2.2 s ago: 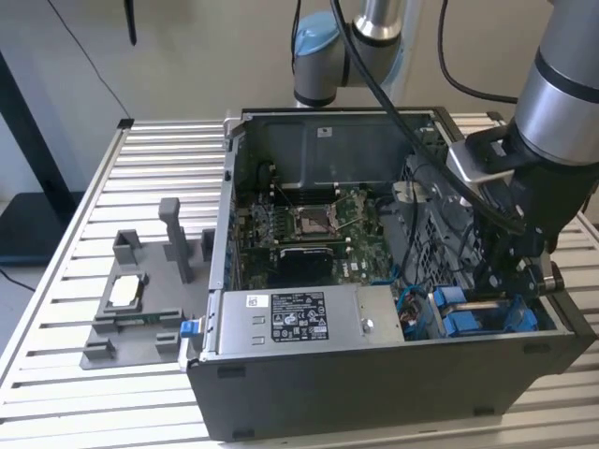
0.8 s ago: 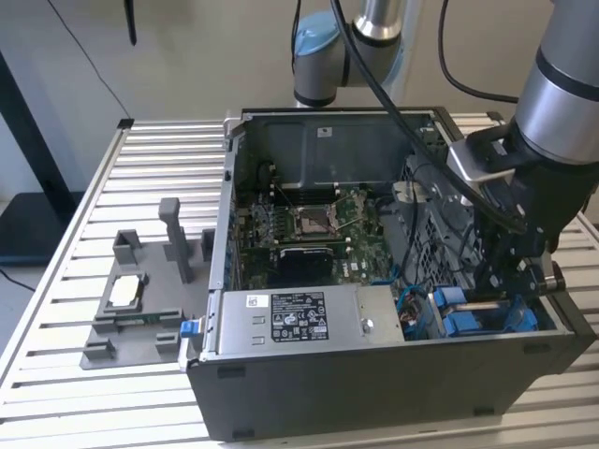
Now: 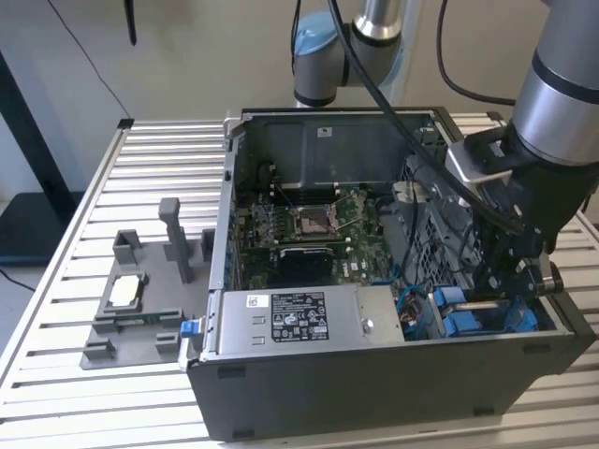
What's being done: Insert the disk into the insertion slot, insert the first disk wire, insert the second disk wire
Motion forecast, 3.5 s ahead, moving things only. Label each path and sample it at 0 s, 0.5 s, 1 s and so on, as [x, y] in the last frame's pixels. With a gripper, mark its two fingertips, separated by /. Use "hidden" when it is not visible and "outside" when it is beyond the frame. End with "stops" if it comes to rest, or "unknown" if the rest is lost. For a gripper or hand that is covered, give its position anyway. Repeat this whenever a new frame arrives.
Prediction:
black robot gripper: [478, 295]/[485, 298] [477, 295]/[484, 299] [478, 293]/[485, 297] [482, 284]/[489, 288] [488, 274]/[495, 278] [501, 258]/[508, 262] [507, 249]/[514, 253] [511, 243]/[518, 247]

